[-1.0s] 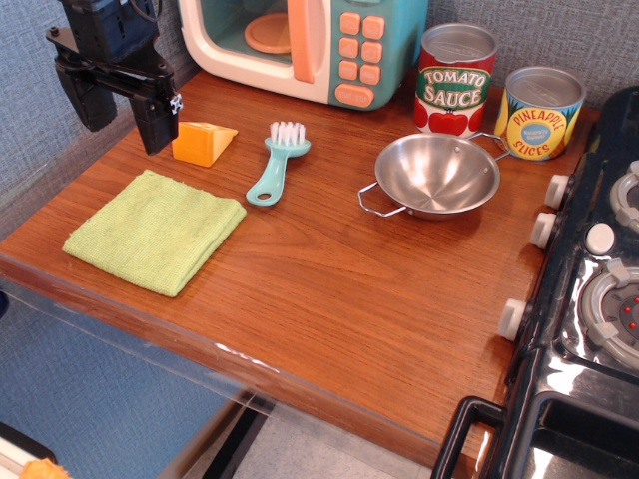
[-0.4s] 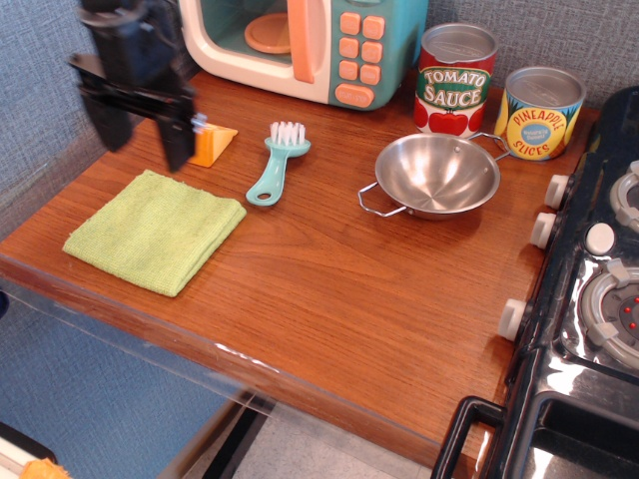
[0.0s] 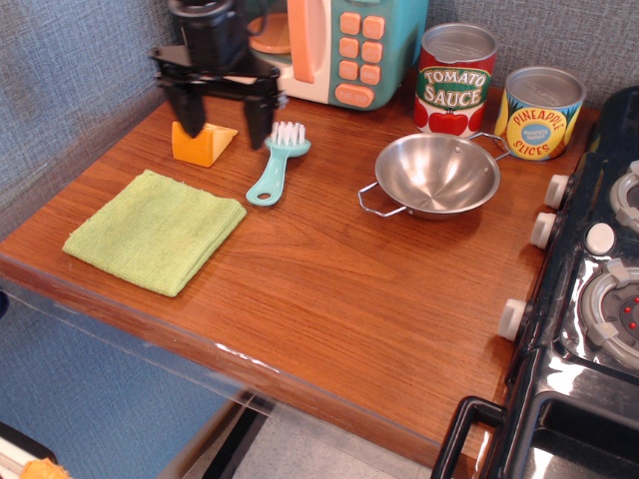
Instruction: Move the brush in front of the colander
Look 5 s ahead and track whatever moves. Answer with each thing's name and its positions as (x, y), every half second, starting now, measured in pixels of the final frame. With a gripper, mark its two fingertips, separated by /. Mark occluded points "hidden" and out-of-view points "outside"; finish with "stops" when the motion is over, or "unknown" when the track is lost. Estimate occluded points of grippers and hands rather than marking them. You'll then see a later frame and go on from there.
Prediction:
teal brush with white bristles: (279, 162) (279, 162) (279, 162) (284, 166) (280, 166) (275, 143) (297, 237) (333, 289) (345, 304) stops
black robot gripper: (193, 136)/(258, 148) (225, 139)/(288, 148) (248, 148)/(310, 153) (258, 160)/(318, 167) (262, 162)/(313, 169) (259, 133)/(318, 145) (287, 216)/(350, 243) (319, 266)/(381, 295) (321, 281)/(391, 308) (293, 207)/(366, 236) (255, 141)/(323, 171)

